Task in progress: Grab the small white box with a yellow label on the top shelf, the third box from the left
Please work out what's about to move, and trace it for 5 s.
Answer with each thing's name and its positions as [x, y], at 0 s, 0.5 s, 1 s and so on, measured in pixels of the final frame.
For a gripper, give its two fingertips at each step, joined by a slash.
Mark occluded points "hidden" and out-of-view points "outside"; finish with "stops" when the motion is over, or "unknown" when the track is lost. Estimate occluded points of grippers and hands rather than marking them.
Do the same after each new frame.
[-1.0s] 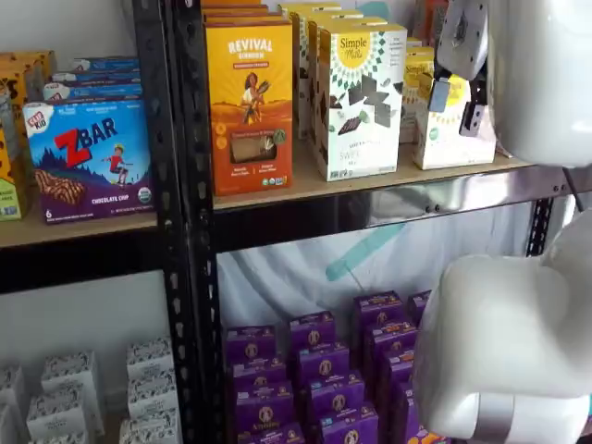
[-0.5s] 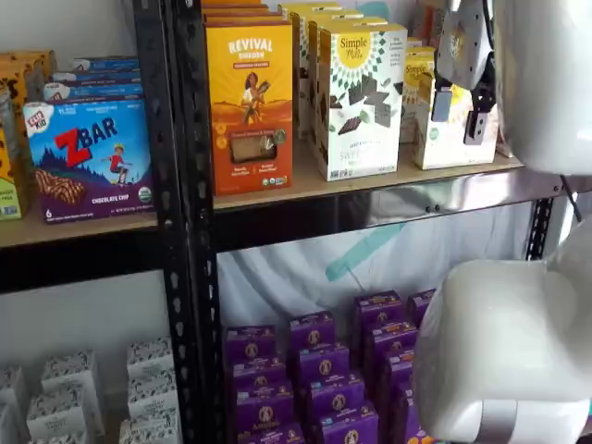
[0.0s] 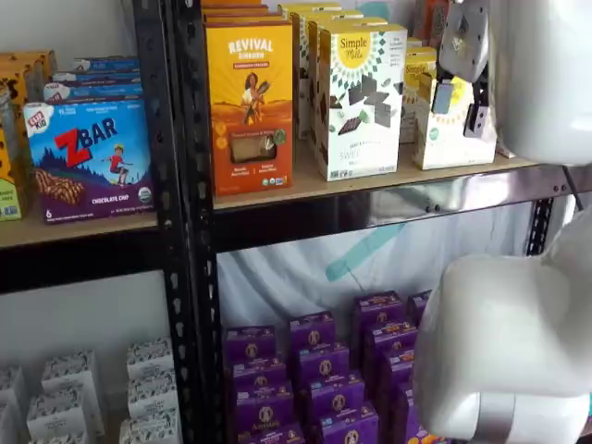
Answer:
robot gripper: [440, 112]/[473, 136] [438, 91]/[467, 119] [433, 70]/[458, 106] [434, 62]/[456, 102] [436, 60]/[456, 99] [435, 65]/[456, 102] [436, 73]/[461, 106] [440, 76]/[465, 108] [437, 76]/[462, 108] stops

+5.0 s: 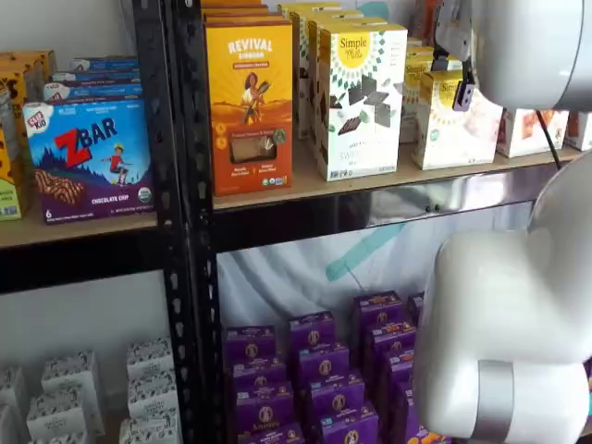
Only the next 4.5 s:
small white box with yellow label: [457, 120] [458, 120] [459, 120] [460, 120] [461, 120] [462, 118] [463, 121] [465, 126] [466, 141] [467, 150]
robot gripper: [438, 78]/[460, 110] [438, 79]/[456, 110] [439, 83]/[454, 109] [441, 87]/[451, 107] [443, 86]/[452, 107] [444, 85]/[453, 105] [445, 86]/[454, 106] [447, 89]/[457, 109] [444, 100]/[456, 124] [443, 107]/[456, 133]

